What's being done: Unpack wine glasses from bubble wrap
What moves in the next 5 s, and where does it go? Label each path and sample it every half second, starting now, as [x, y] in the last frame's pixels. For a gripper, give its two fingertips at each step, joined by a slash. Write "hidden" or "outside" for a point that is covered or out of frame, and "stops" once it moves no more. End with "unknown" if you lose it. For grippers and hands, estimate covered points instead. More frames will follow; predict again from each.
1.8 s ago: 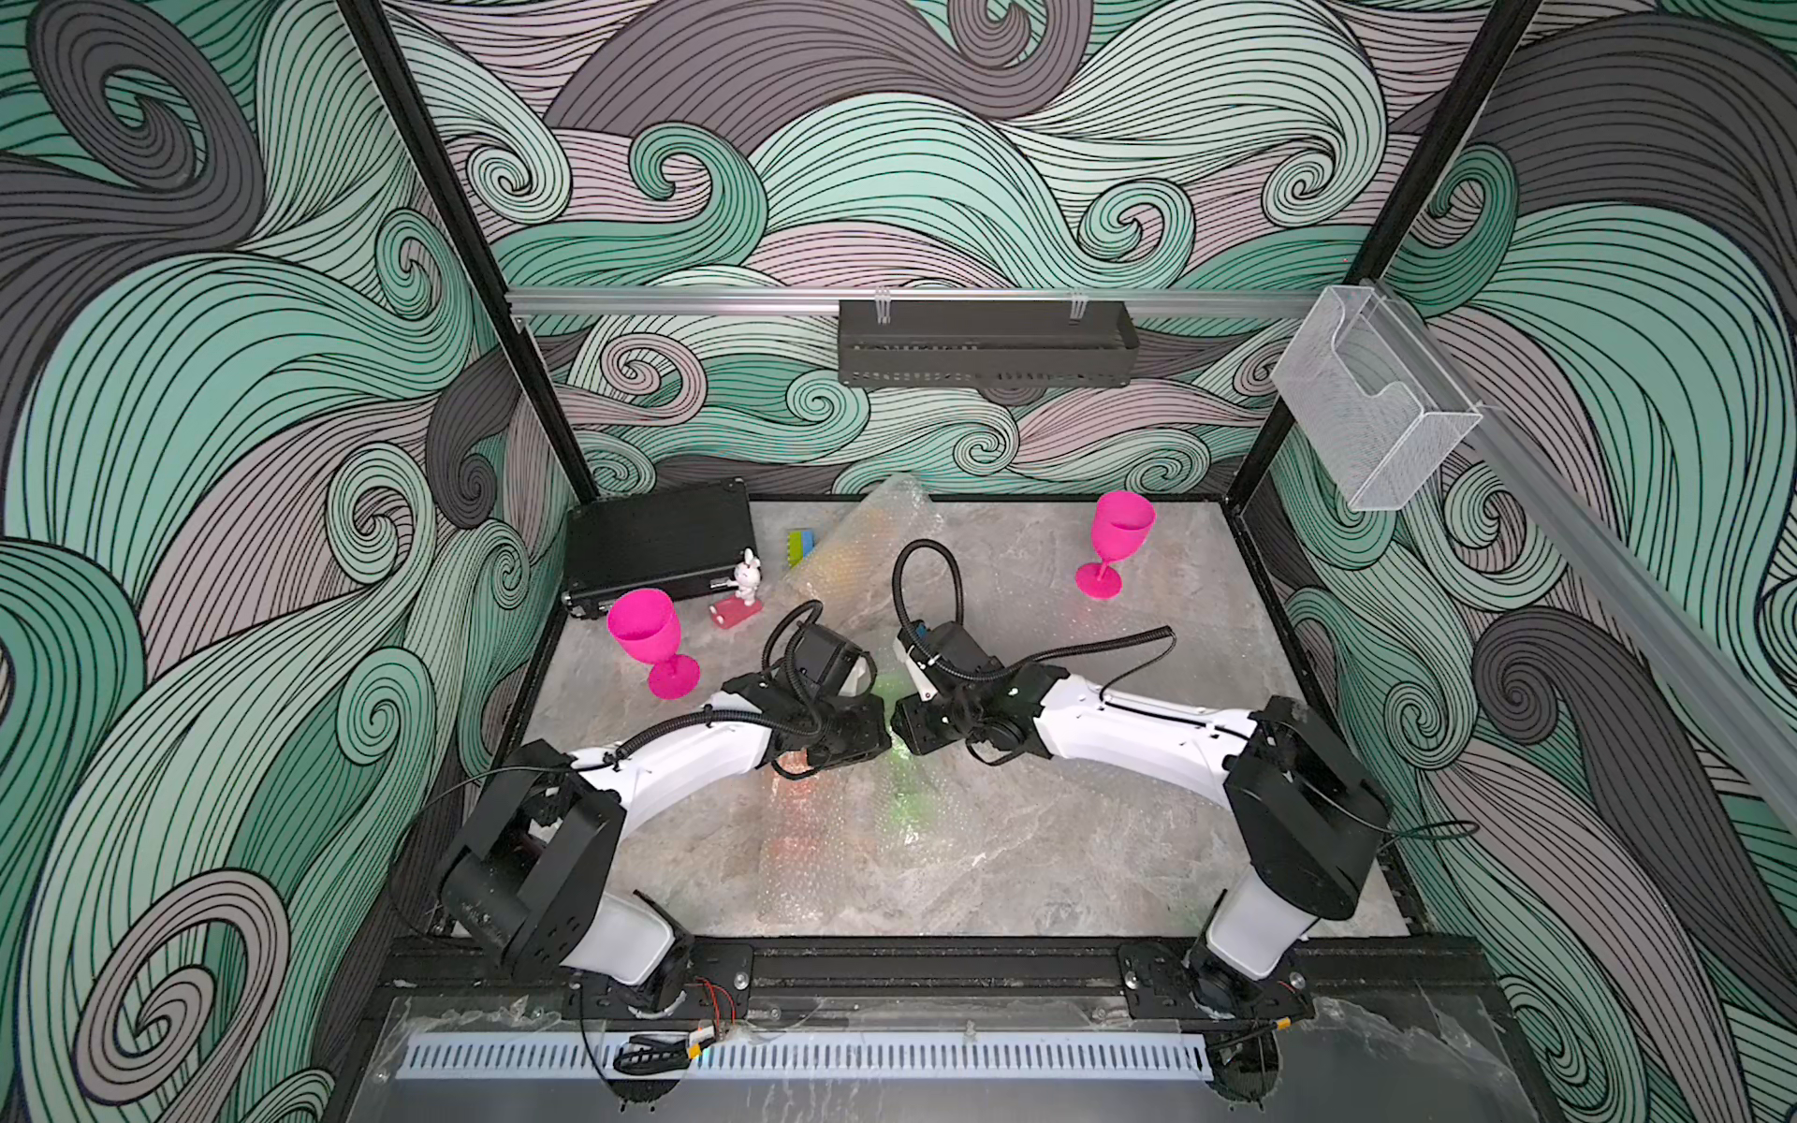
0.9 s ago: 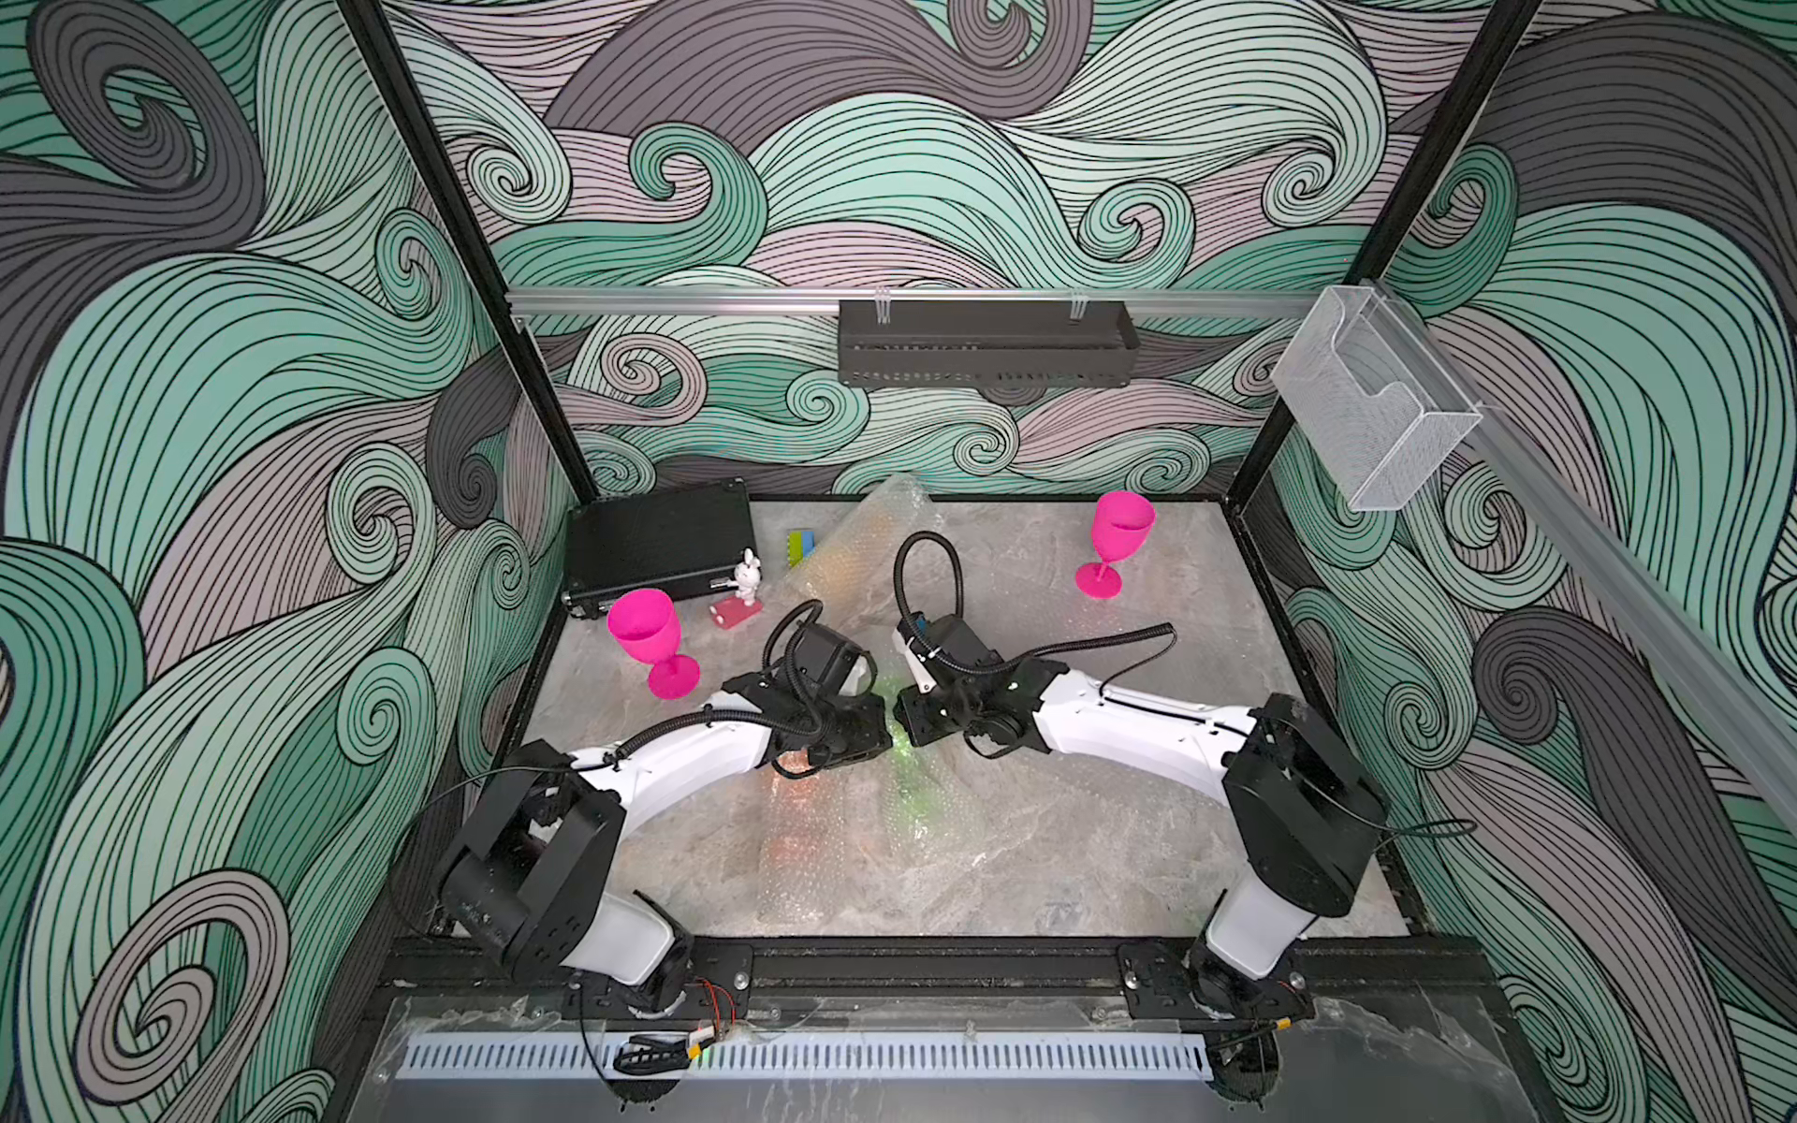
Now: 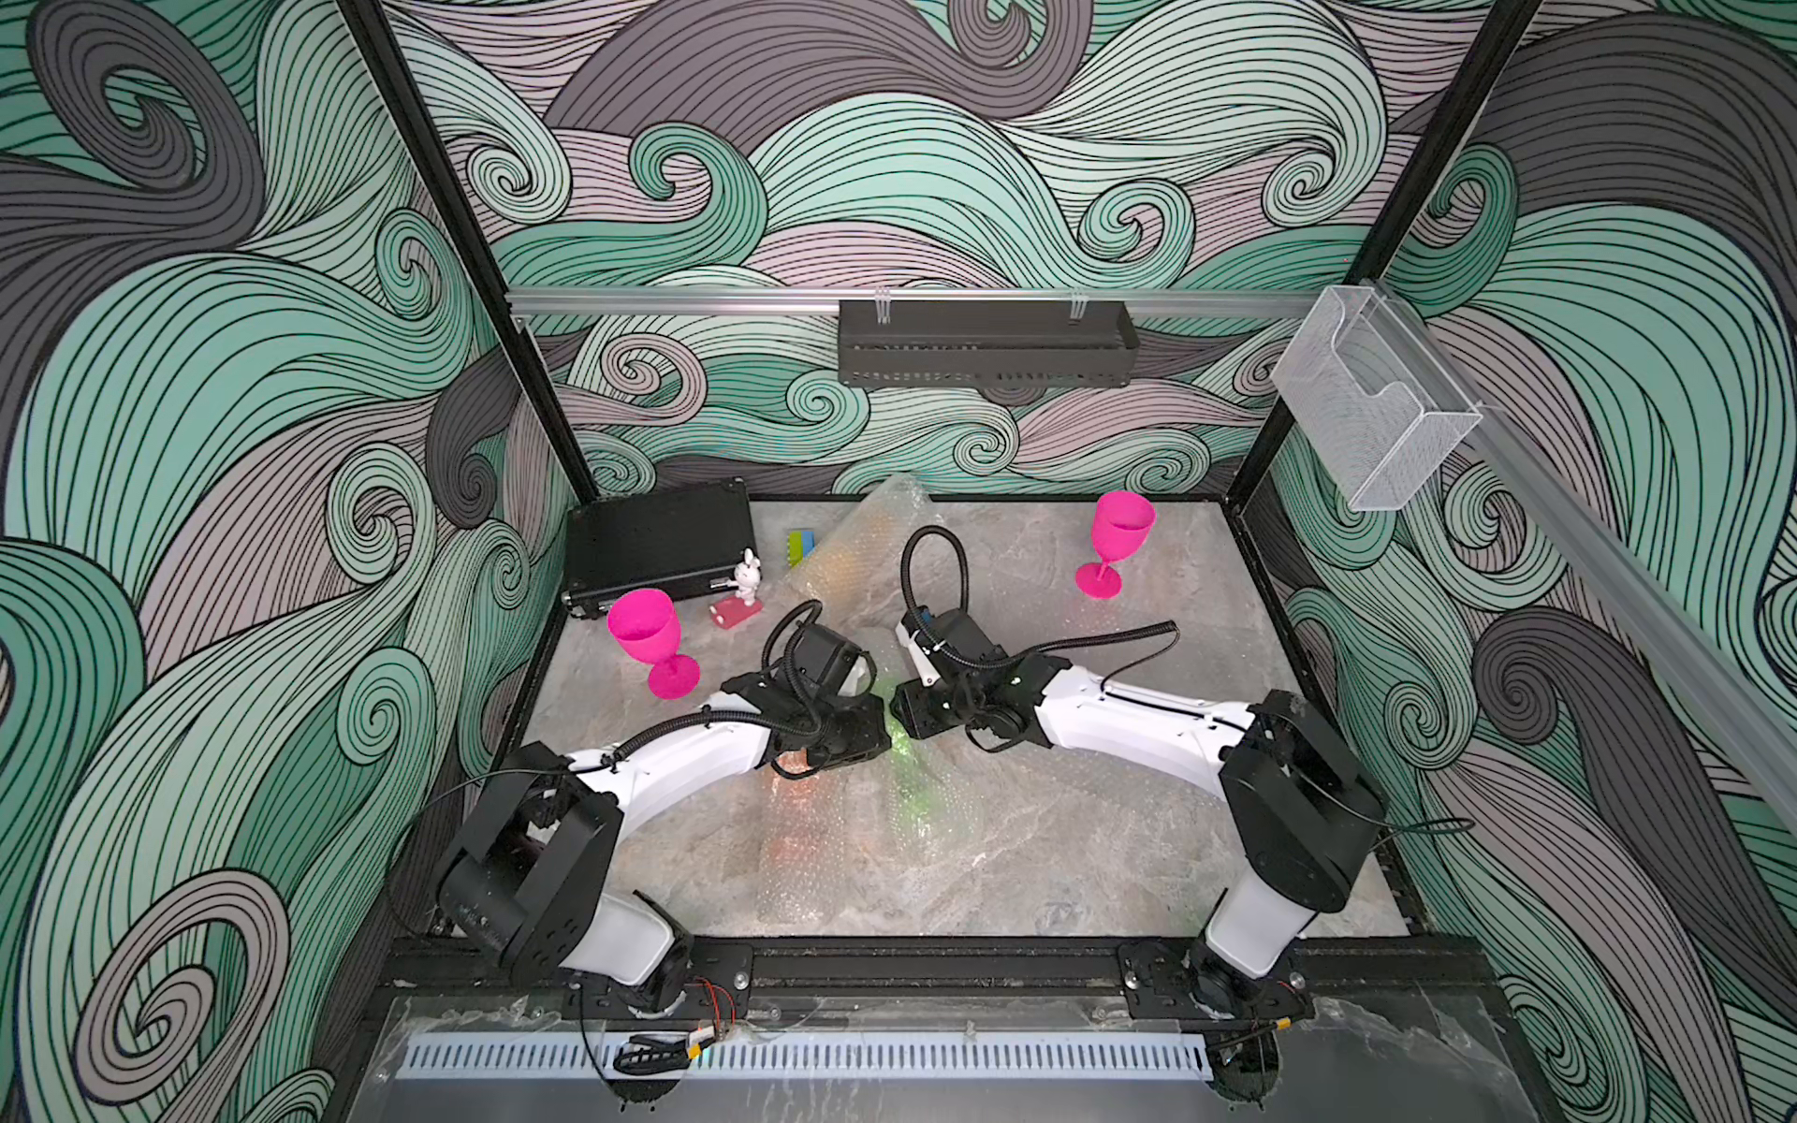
robot's left gripper: [887, 746]/[889, 746] [886, 746]/[889, 746] [885, 749]/[887, 748] [878, 755]/[881, 755] [869, 742]/[873, 741] [829, 748]/[848, 745] [863, 751]/[891, 748] [861, 761]/[896, 760] [867, 757]/[873, 757] [839, 756]/[851, 755] [843, 749]/[875, 746]
robot's right gripper: [893, 707]/[919, 699] [887, 703]/[910, 696] [891, 681]/[904, 679] [906, 680]/[915, 679] [923, 683]/[928, 683] [946, 706]/[952, 706] [950, 710]/[957, 709] [953, 709]/[961, 709] [973, 713]/[981, 713] [983, 714]/[996, 714] [1005, 705]/[1033, 705]

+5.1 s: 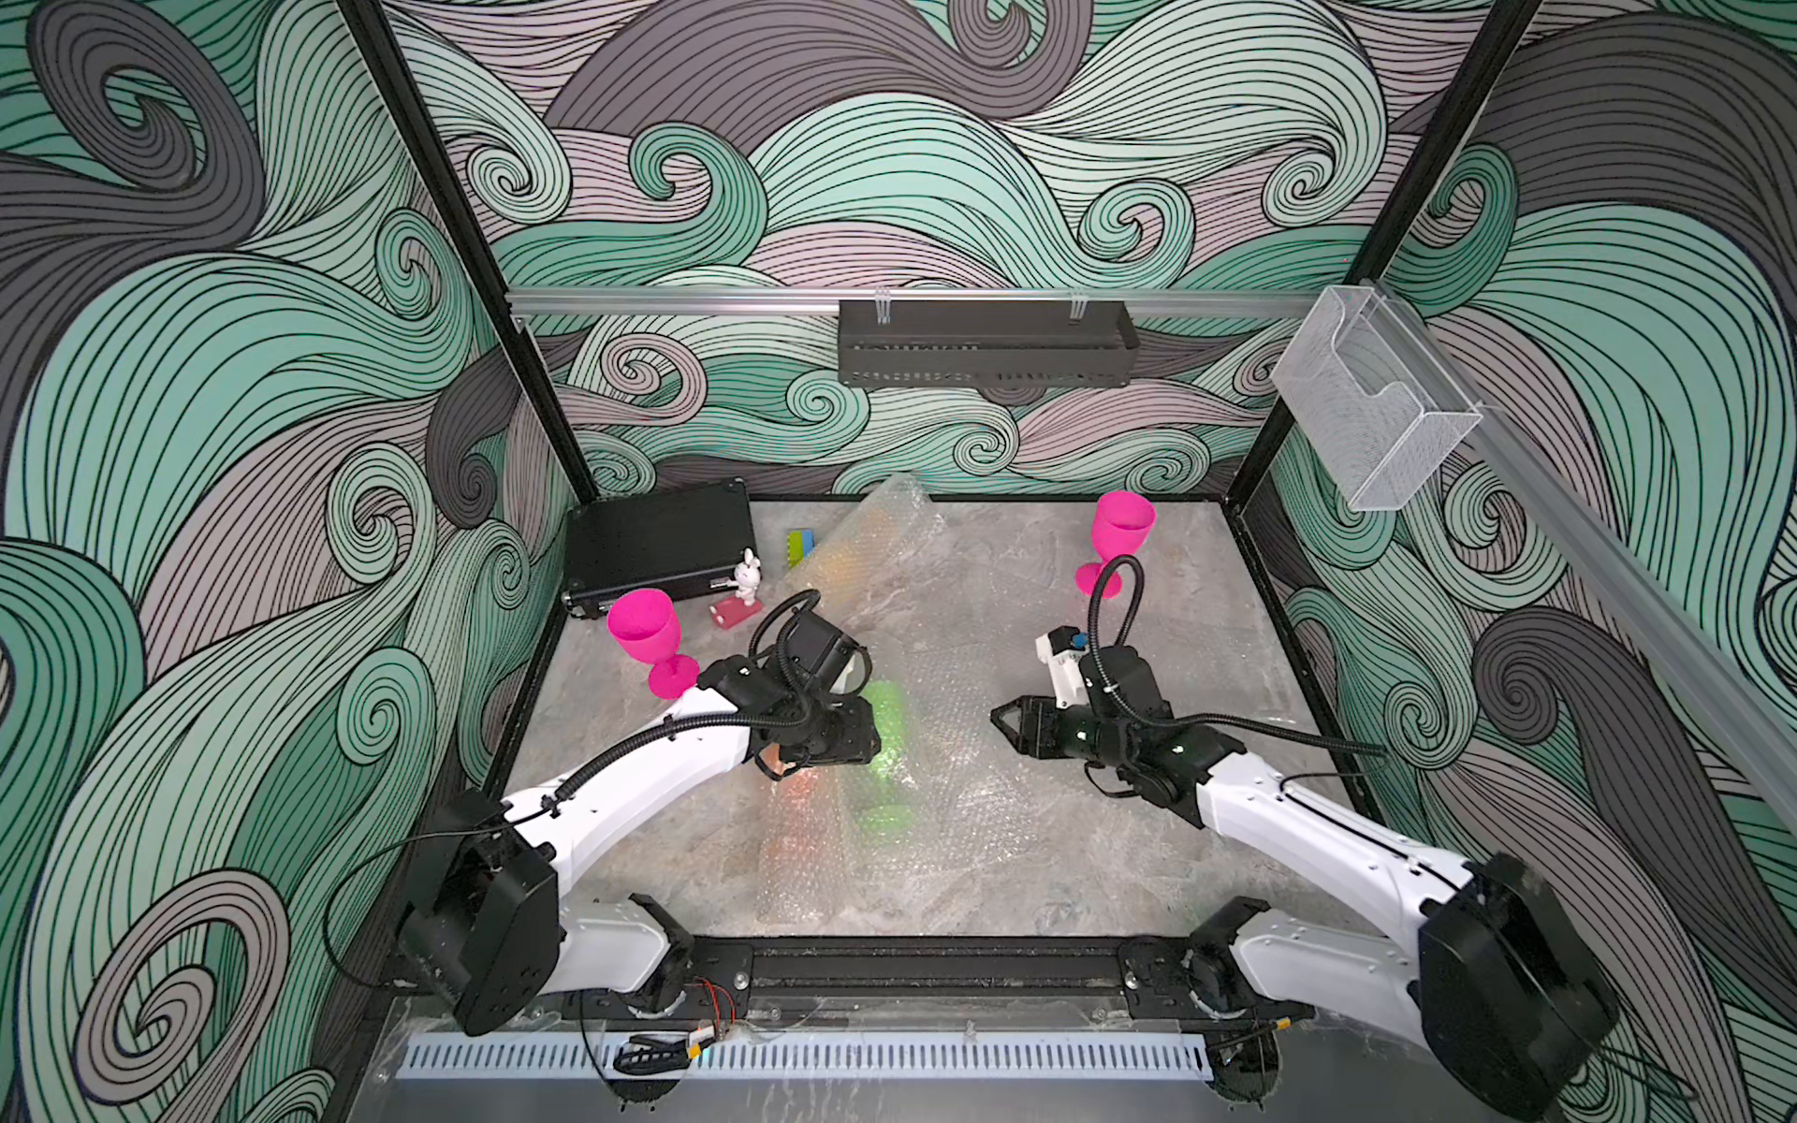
green wine glass: [884, 750] [884, 750] [882, 749] [881, 744] [879, 741] [876, 741] [872, 741] [864, 738] [868, 736] [888, 704] [907, 687]
robot's left gripper: [844, 749]/[879, 746] [843, 745]/[885, 740] [840, 739]/[883, 732] [821, 726]/[868, 715] [831, 724]/[847, 721] [822, 733]/[833, 730] [819, 733]/[829, 731] [819, 733]/[829, 730] [812, 730]/[826, 726] [799, 703]/[829, 694] [797, 644]/[836, 631]
robot's right gripper: [991, 716]/[1018, 717] [919, 764]/[934, 767] [894, 739]/[896, 740] [871, 742]/[873, 743] [861, 752]/[868, 752] [891, 758]/[904, 757] [871, 770]/[888, 770] [856, 775]/[874, 776] [859, 782]/[867, 783] [888, 756]/[893, 757] [910, 720]/[914, 716]

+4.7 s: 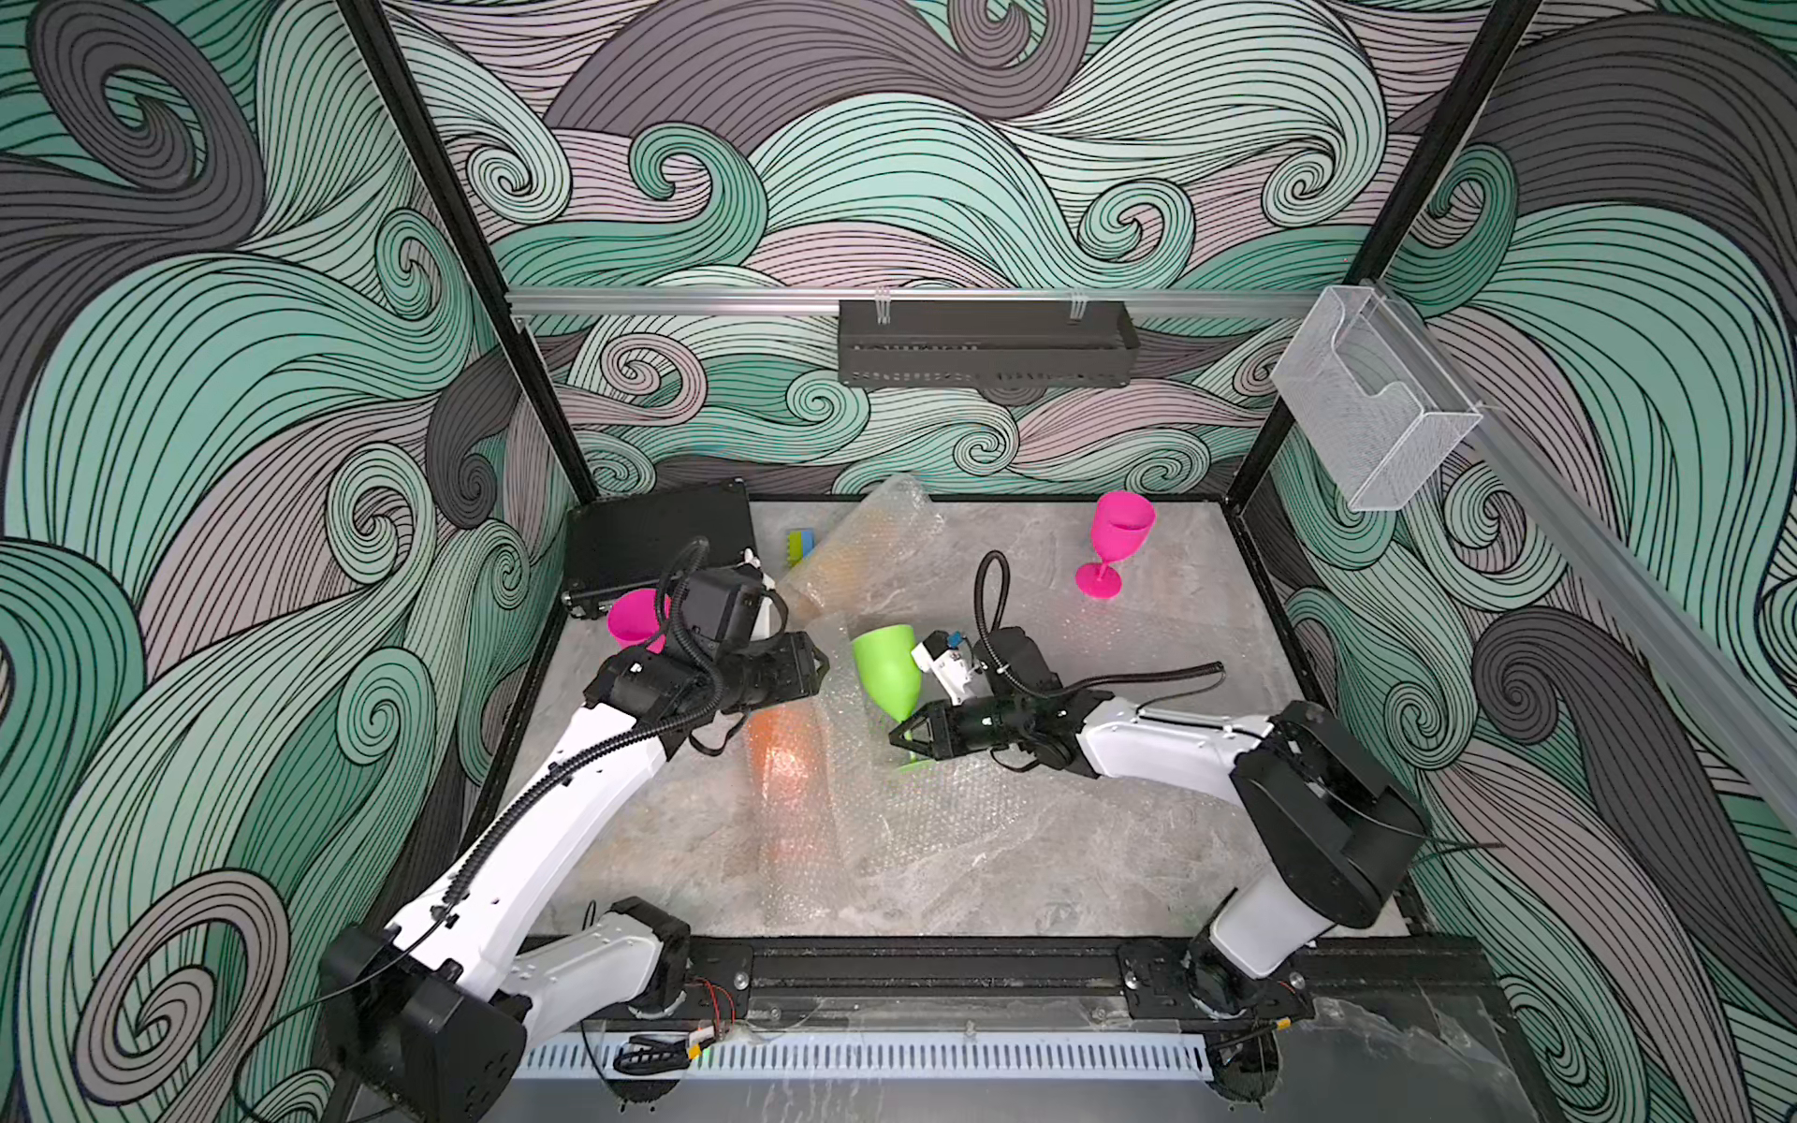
green wine glass: [896, 685] [915, 688] [906, 697] [901, 702] [896, 705] [872, 700] [777, 680] [672, 699] [642, 717] stops
robot's left gripper: [787, 673]/[825, 662] [820, 637]/[855, 622] [852, 658]/[875, 645] [857, 671]/[859, 670] [855, 682]/[857, 681] [829, 682]/[832, 682] [720, 661]/[723, 660] [600, 697]/[602, 695] [566, 717]/[569, 715] [564, 735]/[590, 714] [554, 732]/[597, 699]
robot's right gripper: [892, 738]/[896, 738] [921, 733]/[926, 727] [919, 735]/[923, 728] [918, 741]/[922, 733] [913, 749]/[923, 727] [909, 755]/[930, 710] [918, 739]/[944, 695] [938, 714]/[972, 681] stops

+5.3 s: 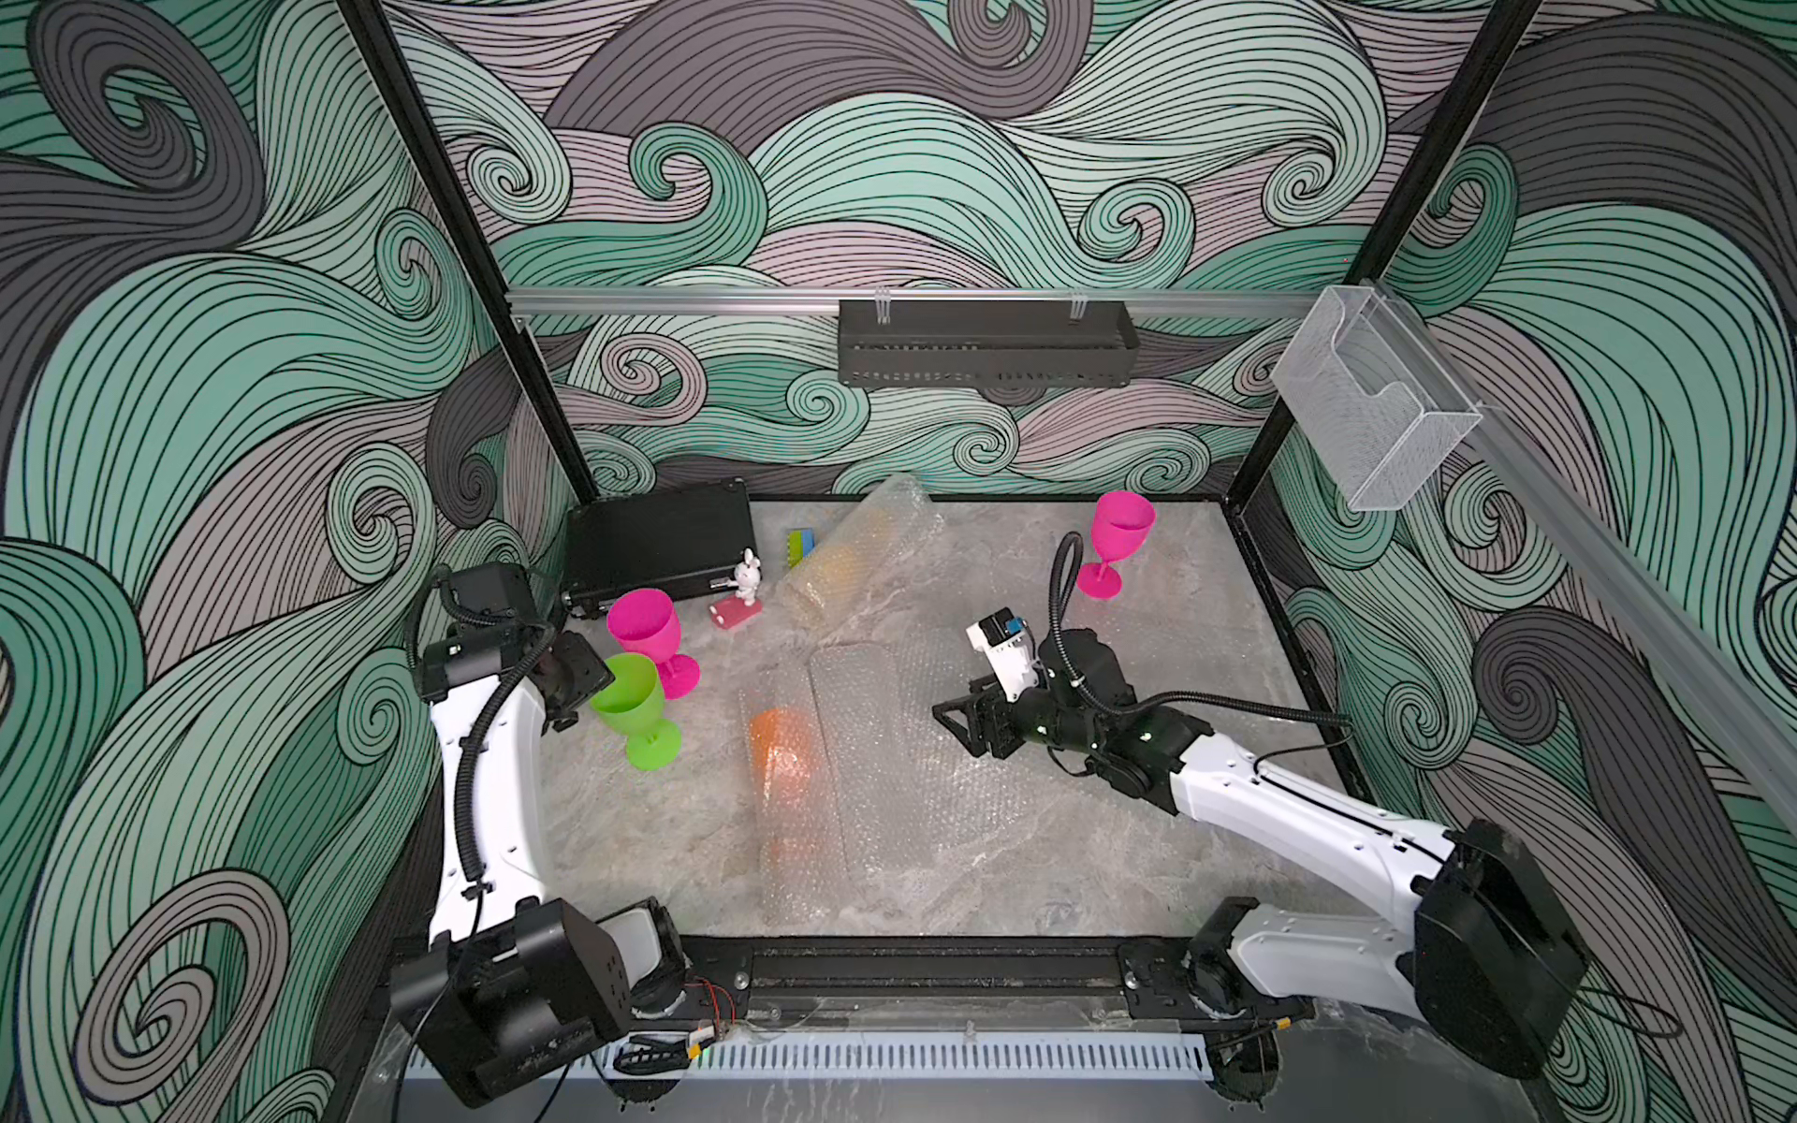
green wine glass: [635, 707] [635, 714] hidden hidden hidden hidden [686, 707] [699, 715] [696, 761] [646, 763] [618, 760]
robot's left gripper: [548, 711]/[594, 675] [640, 684]/[687, 655] [708, 750]/[748, 723] [698, 749]/[737, 720] [695, 750]/[729, 719] [734, 758]/[763, 729] [776, 788]/[807, 759] [763, 775]/[797, 746] [729, 739]/[768, 713] [699, 766]/[741, 743] [724, 792]/[764, 767]
robot's right gripper: [934, 711]/[969, 689] [924, 709]/[957, 691] [841, 768]/[876, 746] [801, 812]/[841, 776] [797, 830]/[824, 801] [859, 793]/[863, 790] [863, 785]/[865, 783] stops

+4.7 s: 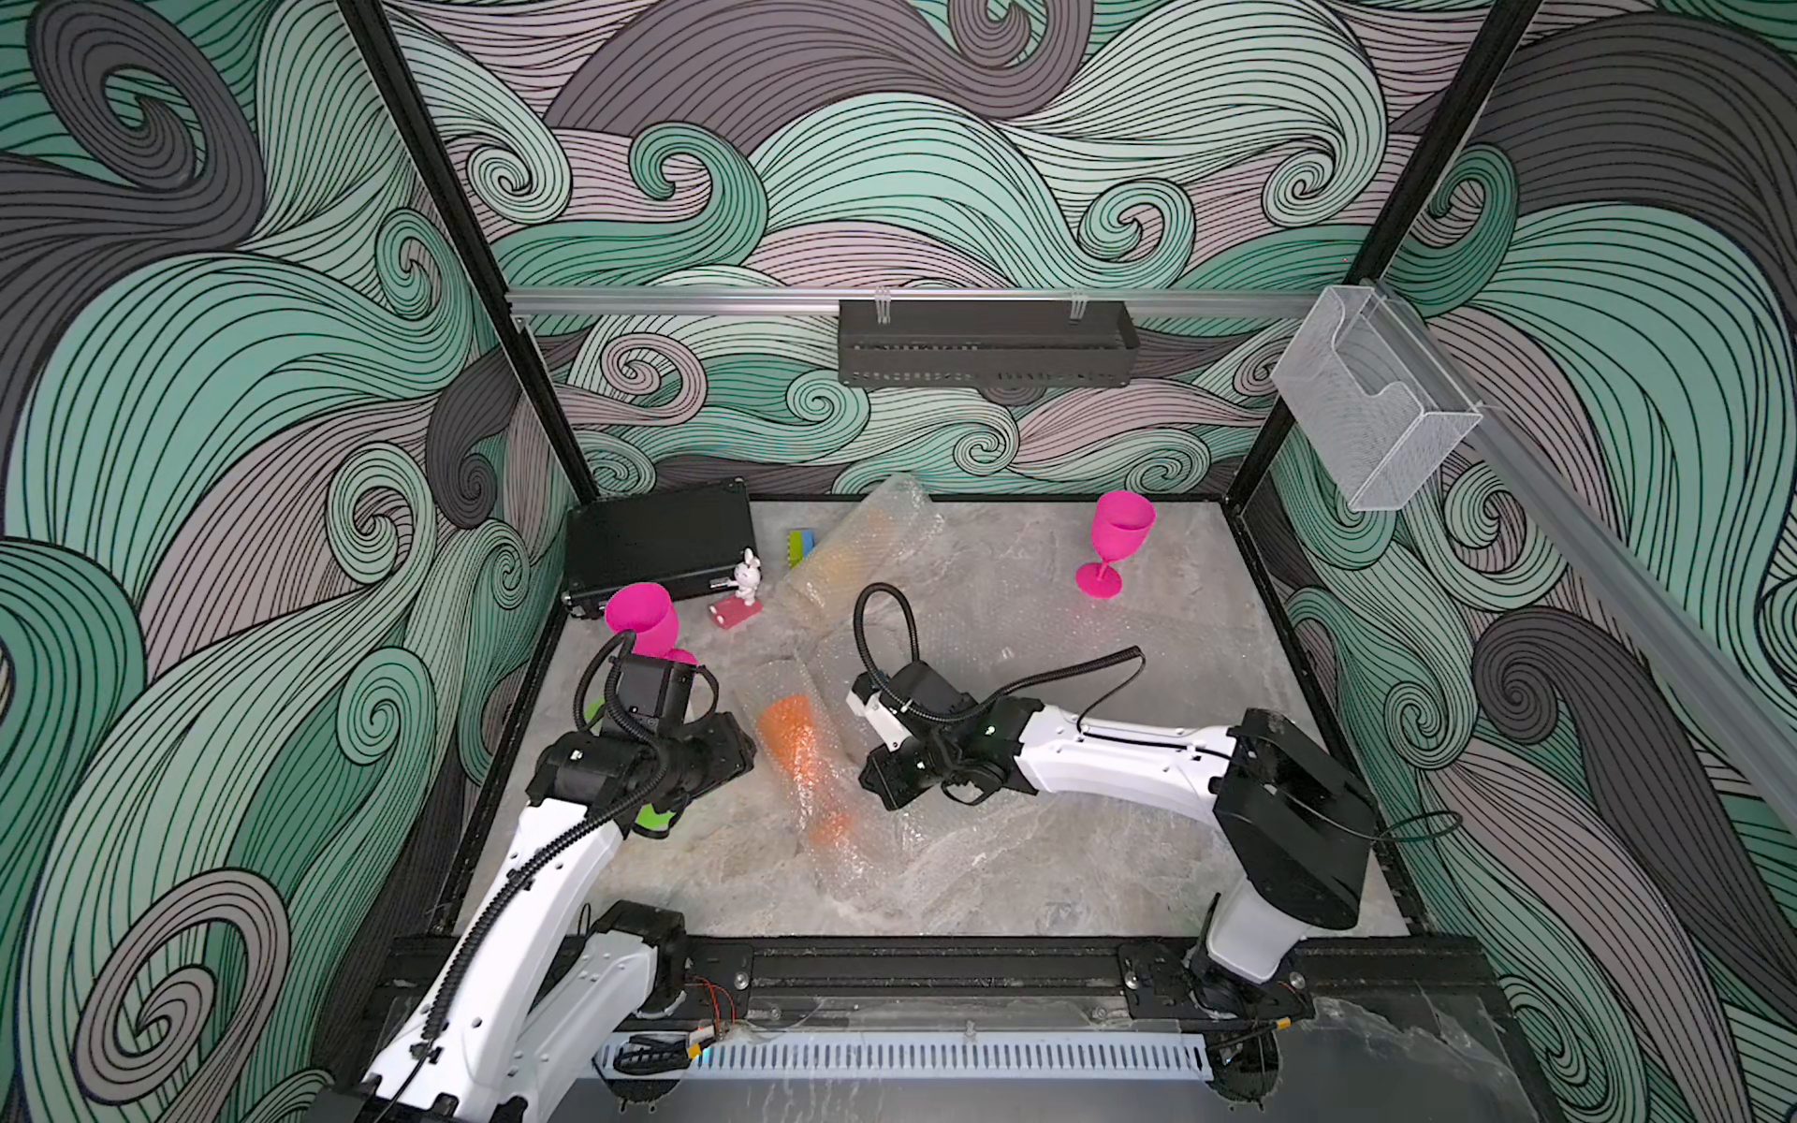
green wine glass: [626, 764] [612, 758] [629, 752] [640, 738] [650, 724] [648, 725] [628, 740] [622, 749] [642, 741] [660, 732] [663, 730]
orange glass in bubble wrap: [812, 775] [806, 778] [806, 778] [805, 779] [804, 780] [810, 780] [845, 780] [859, 782] stops
robot's left gripper: [714, 772]/[754, 748] [712, 796]/[753, 771] [740, 781]/[780, 755] [753, 779]/[780, 762] [753, 778]/[776, 763] [757, 781]/[779, 767] [795, 777]/[824, 758] [827, 793]/[859, 775] [843, 789]/[850, 785] [849, 772]/[852, 771] [850, 775]/[853, 774]
robot's right gripper: [862, 782]/[867, 779] [857, 780]/[865, 775] [857, 777]/[875, 764] [835, 780]/[859, 756] [816, 794]/[839, 769] [836, 778]/[837, 777] [882, 766]/[883, 765] [876, 766]/[877, 766] [881, 771]/[882, 771] [870, 774]/[889, 760] [862, 758]/[876, 748]

